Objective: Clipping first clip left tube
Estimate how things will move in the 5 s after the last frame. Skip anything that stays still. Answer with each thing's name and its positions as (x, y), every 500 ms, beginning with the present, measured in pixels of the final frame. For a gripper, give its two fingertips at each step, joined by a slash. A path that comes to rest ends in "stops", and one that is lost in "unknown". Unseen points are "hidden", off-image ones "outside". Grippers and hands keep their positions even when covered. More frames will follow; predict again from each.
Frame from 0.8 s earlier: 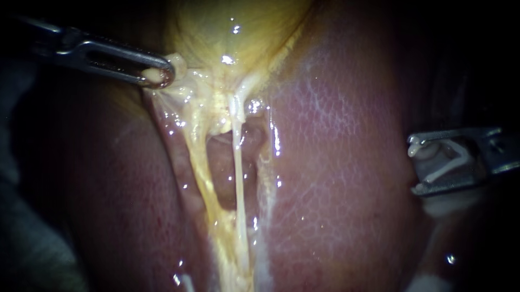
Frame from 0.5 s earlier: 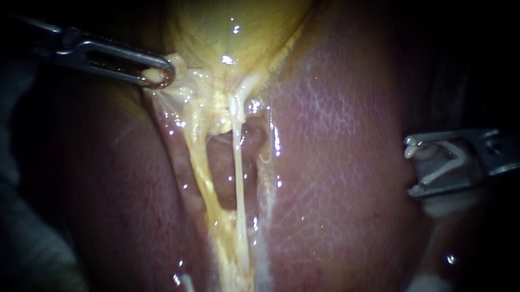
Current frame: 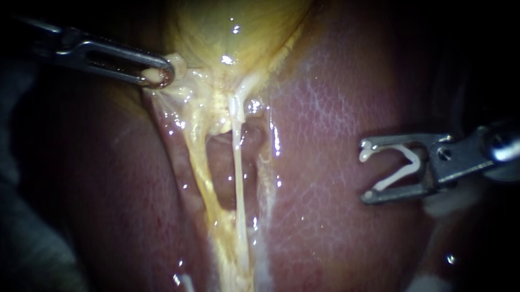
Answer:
white surgical clip: (391, 170) (336, 175) (282, 206) (250, 207) (246, 200) (227, 192) (211, 200) (201, 210) (199, 215) (197, 219) (196, 222)
right gripper: (362, 144)/(362, 199) (306, 152)/(308, 208) (255, 183)/(254, 237) (225, 187)/(222, 237) (222, 183)/(219, 229) (205, 176)/(200, 219) (187, 185)/(184, 228) (176, 197)/(175, 236) (172, 209)/(172, 236) (169, 220)/(169, 237) (167, 226)/(167, 238)

